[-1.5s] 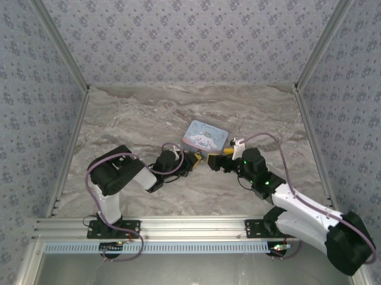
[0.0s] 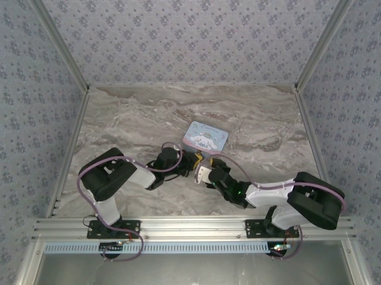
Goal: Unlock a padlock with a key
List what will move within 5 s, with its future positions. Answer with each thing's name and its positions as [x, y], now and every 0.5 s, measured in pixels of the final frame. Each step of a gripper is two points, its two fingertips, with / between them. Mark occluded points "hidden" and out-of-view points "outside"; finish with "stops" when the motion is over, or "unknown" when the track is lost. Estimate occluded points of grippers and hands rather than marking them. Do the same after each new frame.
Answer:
robot's left gripper: [201, 157]/[201, 157] [201, 157]/[201, 157] [201, 157]/[201, 157] [201, 157]/[201, 157] [202, 154]/[202, 154] [201, 154]/[202, 154] [198, 157]/[200, 151] [181, 148]/[184, 138] [155, 124]/[166, 114] [169, 130]/[184, 124] [176, 136]/[190, 132]
robot's right gripper: [207, 169]/[212, 160] [204, 165]/[207, 157] [203, 162]/[204, 158] [203, 160]/[203, 160] [204, 158]/[204, 157] [203, 157]/[204, 157] [204, 159]/[204, 159] stops

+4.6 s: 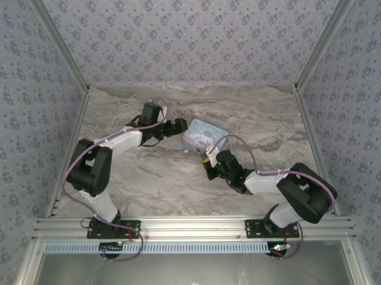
light blue cartoon tin box: [205, 138] [203, 138] [202, 138] [197, 139] [194, 140] stops
small teal padlock: [202, 155] [203, 155] [203, 155] [205, 156] [206, 157] [203, 159] [201, 160] stops
small metal key: hidden hidden [207, 160] [209, 161] [209, 162] [203, 164] [198, 165] stops
robot's left gripper: [172, 131]/[187, 125] [176, 136]/[190, 132] [173, 140]/[187, 136] [170, 147]/[184, 142] [167, 152]/[181, 147] [166, 153]/[180, 147] [164, 154]/[178, 148] stops
robot's right gripper: [205, 160]/[205, 160] [205, 160]/[205, 160] [206, 161]/[207, 160] [210, 160]/[210, 160] [209, 162]/[209, 162] [209, 161]/[211, 162] [210, 158]/[220, 159] [208, 152]/[220, 153] [200, 154]/[211, 155] [194, 154]/[205, 154] [193, 154]/[203, 154]

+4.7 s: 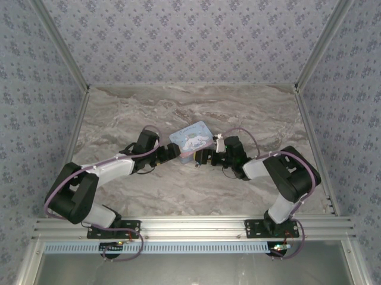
robot's right gripper: [194, 154]/[204, 154] [193, 153]/[202, 154] [193, 154]/[200, 155] [193, 154]/[199, 154] [195, 155]/[199, 155] [196, 156]/[199, 156] [197, 156]/[199, 157] [197, 157]/[199, 157] [199, 158]/[199, 158] [201, 157]/[201, 157] [202, 155]/[202, 155]

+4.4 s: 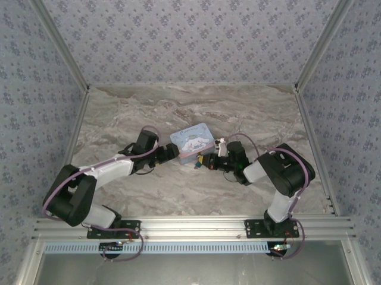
small teal padlock: [199, 163] [202, 162] [206, 160] [210, 161] [216, 173] [216, 184] [213, 185] stops
small metal key: [196, 167] [199, 166] [203, 165] [208, 166] [214, 178] [216, 189] [213, 190] stops
robot's left gripper: [162, 157]/[177, 150] [162, 157]/[177, 150] [162, 157]/[177, 150] [160, 155]/[175, 148] [157, 147]/[172, 140] [148, 135]/[166, 129] [131, 147]/[149, 140] [127, 152]/[145, 145] [126, 152]/[145, 145] [117, 151]/[137, 144] [101, 147]/[123, 138]
robot's right gripper: [200, 158]/[200, 158] [202, 156]/[202, 156] [205, 151]/[205, 151] [213, 155]/[213, 155] [217, 168]/[217, 168] [217, 180]/[217, 180] [212, 180]/[212, 179] [208, 178]/[209, 178] [207, 175]/[212, 174] [219, 155]/[232, 154] [248, 141]/[269, 144]

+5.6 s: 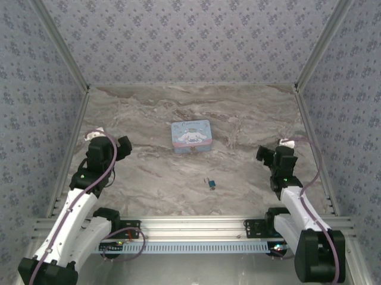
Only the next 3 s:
robot's left gripper: [99, 147]/[121, 138] [99, 148]/[121, 139] [99, 148]/[121, 139] [98, 147]/[120, 138] [99, 147]/[121, 143] [101, 145]/[122, 141] [108, 140]/[129, 138]
robot's right gripper: [265, 147]/[287, 154] [260, 142]/[281, 146] [255, 138]/[276, 138] stops

